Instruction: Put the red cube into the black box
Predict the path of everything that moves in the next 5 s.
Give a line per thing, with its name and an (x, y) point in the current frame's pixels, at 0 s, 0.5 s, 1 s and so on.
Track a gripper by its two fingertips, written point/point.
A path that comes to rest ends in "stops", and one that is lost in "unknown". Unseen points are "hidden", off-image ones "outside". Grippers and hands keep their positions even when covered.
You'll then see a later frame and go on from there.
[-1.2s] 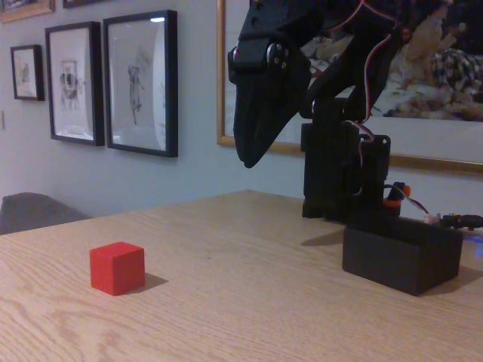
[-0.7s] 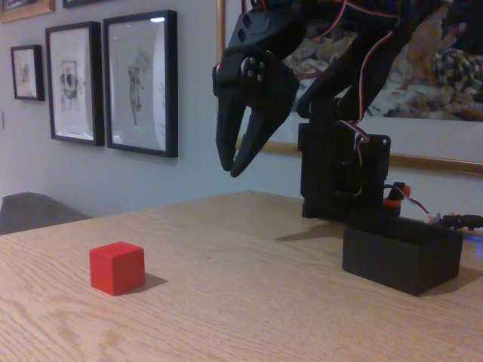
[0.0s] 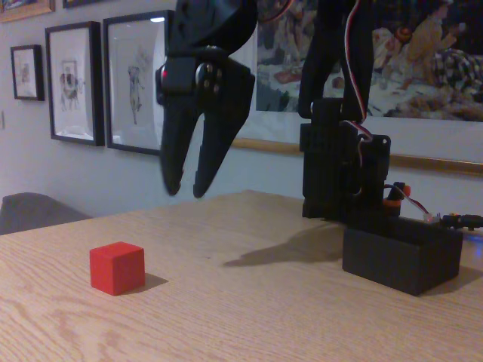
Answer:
red cube: (118, 268) (118, 268) (118, 268) (118, 268) (118, 268) (135, 255) (258, 123) (391, 164) (408, 194) (407, 210) (406, 225)
black gripper: (172, 194)/(198, 197) (126, 213)/(174, 216) (97, 233)/(157, 232) (87, 251)/(147, 245) (92, 271)/(145, 260) (119, 265)/(156, 251) (261, 128)/(264, 122) (411, 175)/(378, 164) (428, 205)/(393, 192) (367, 197)/(344, 189) (297, 184)/(288, 183)

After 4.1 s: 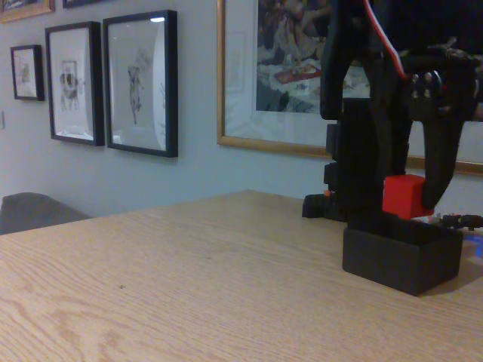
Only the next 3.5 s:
red cube: (408, 197) (406, 212) (405, 228) (405, 240) stops
black gripper: (428, 208)/(393, 195) (358, 195)/(337, 188) (288, 182)/(280, 182) (232, 171)/(235, 176) (235, 168)/(239, 174) (235, 169)/(240, 175) (234, 172)/(239, 179) (235, 174)/(240, 180)

